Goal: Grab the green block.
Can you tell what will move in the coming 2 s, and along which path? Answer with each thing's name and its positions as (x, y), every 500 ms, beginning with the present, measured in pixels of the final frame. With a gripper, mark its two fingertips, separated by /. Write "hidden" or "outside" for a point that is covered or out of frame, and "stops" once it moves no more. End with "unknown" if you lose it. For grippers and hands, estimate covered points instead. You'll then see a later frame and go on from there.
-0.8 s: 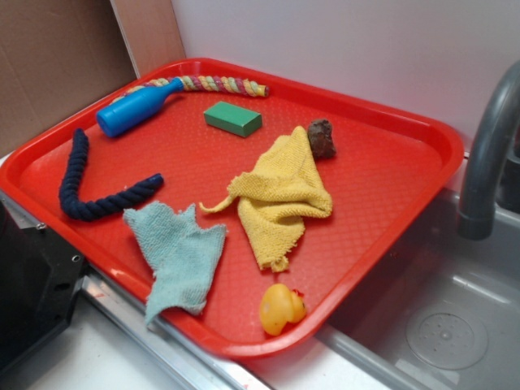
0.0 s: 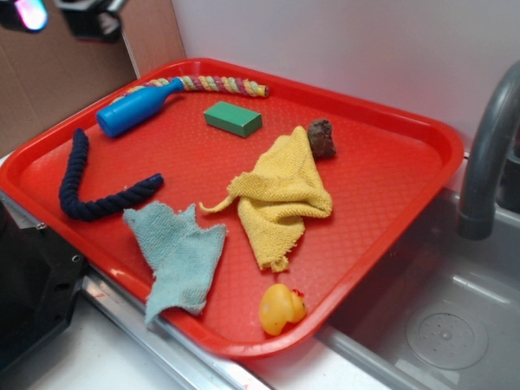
black robot gripper: (31, 31)/(93, 40) (111, 56)/(179, 49) (166, 91)/(229, 76) (199, 117)/(260, 100) (211, 128)/(271, 113)

